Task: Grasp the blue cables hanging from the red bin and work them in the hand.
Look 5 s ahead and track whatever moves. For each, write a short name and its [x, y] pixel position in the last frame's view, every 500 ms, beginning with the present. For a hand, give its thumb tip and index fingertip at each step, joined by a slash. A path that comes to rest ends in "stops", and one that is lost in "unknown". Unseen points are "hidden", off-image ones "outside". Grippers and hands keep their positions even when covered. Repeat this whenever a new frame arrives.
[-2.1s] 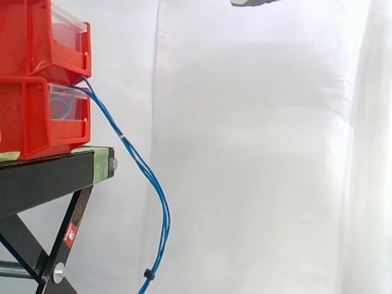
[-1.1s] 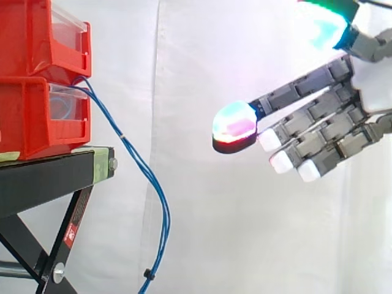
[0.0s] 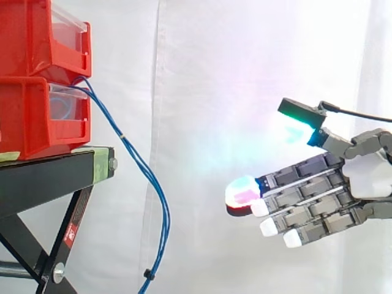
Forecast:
blue cable bundle: [149, 176] [149, 176] [149, 176] [148, 177] [145, 178] [143, 178] [146, 179] [149, 179] [154, 179] [162, 177] [176, 171]
five-fingered robot hand: [277, 124]/[233, 195] [270, 135]/[229, 202] [247, 126]/[192, 187] [224, 109]/[157, 170] [203, 140]/[132, 201] [194, 147]/[125, 206] [189, 154]/[119, 209] [184, 160]/[113, 212] [179, 164]/[107, 212] [179, 160]/[97, 205] [183, 148]/[93, 197]

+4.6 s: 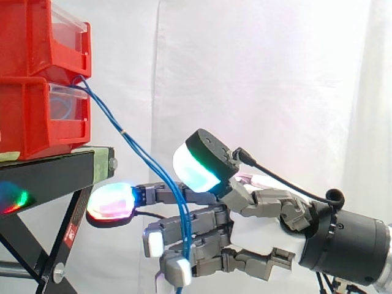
blue cable bundle: [164, 176] [179, 170] [184, 165] [190, 163] [198, 163] [198, 156] [200, 148] [206, 142] [207, 138] [207, 135] [208, 134]
five-fingered robot hand: [179, 159]/[96, 204] [184, 145]/[92, 195] [184, 134]/[127, 186] [180, 136]/[146, 183] [183, 151]/[159, 193] [183, 125]/[157, 170] [187, 104]/[164, 148] [193, 88]/[178, 129] [194, 83]/[180, 122] [192, 80]/[179, 119] [190, 83]/[179, 117]

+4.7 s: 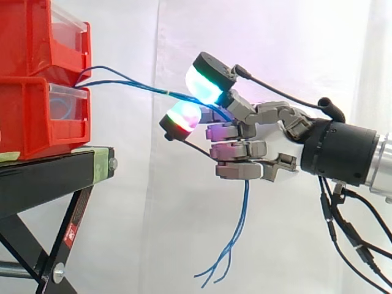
blue cable bundle: [207, 134] [208, 135] [207, 135] [206, 134] [202, 126] [198, 120] [196, 119] [194, 118] [188, 118] [180, 119] [173, 120]
five-fingered robot hand: [192, 79]/[178, 117] [189, 86]/[179, 117] [187, 88]/[177, 118] [186, 88]/[176, 116] [182, 80]/[172, 107] [180, 73]/[169, 100] [179, 71]/[168, 98] [179, 69]/[167, 96] [171, 66]/[158, 95] [161, 63]/[148, 95] [152, 63]/[138, 96]

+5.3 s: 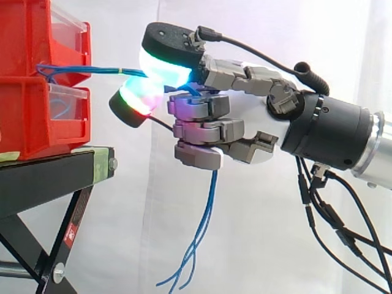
blue cable bundle: [170, 121] [166, 123] [163, 118] [159, 110] [154, 104] [149, 97] [145, 92] [143, 88] [143, 86] [147, 86] [152, 87]
five-fingered robot hand: [148, 63]/[135, 96] [141, 70]/[129, 101] [136, 63]/[123, 94] [131, 52]/[118, 85] [124, 42]/[109, 76] [117, 32]/[101, 67] [117, 22]/[97, 60] [125, 12]/[96, 56] [132, 8]/[100, 57] [126, 14]/[98, 58] [115, 24]/[91, 58]

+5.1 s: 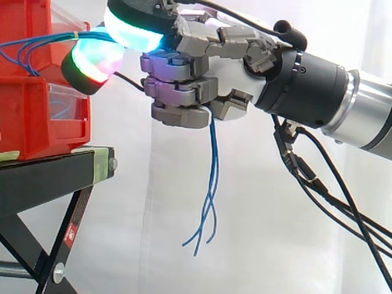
blue cable bundle: [153, 88] [146, 85] [136, 83] [134, 92] [135, 95] [135, 101] [137, 109] [140, 117] [142, 125] [144, 129] [146, 129]
five-fingered robot hand: [113, 26]/[90, 58] [110, 25]/[86, 54] [107, 24]/[81, 50] [107, 38]/[81, 62] [108, 40]/[79, 63] [110, 44]/[78, 66] [113, 52]/[76, 74] [115, 64]/[75, 83] [117, 76]/[74, 93] [118, 80]/[73, 97] [119, 79]/[73, 98]

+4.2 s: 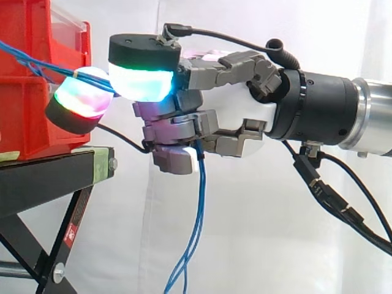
blue cable bundle: [143, 129] [145, 129] [147, 130] [148, 129] [150, 126] [151, 122] [147, 115] [143, 108] [144, 109] [139, 111] [139, 107]
five-fingered robot hand: [118, 80]/[73, 97] [118, 80]/[73, 98] [119, 79]/[73, 99] [121, 73]/[73, 99] [124, 60]/[78, 97] [124, 51]/[85, 92] [120, 48]/[81, 82] [116, 45]/[76, 72] [115, 56]/[73, 73] [123, 81]/[72, 77] [138, 26]/[74, 74]

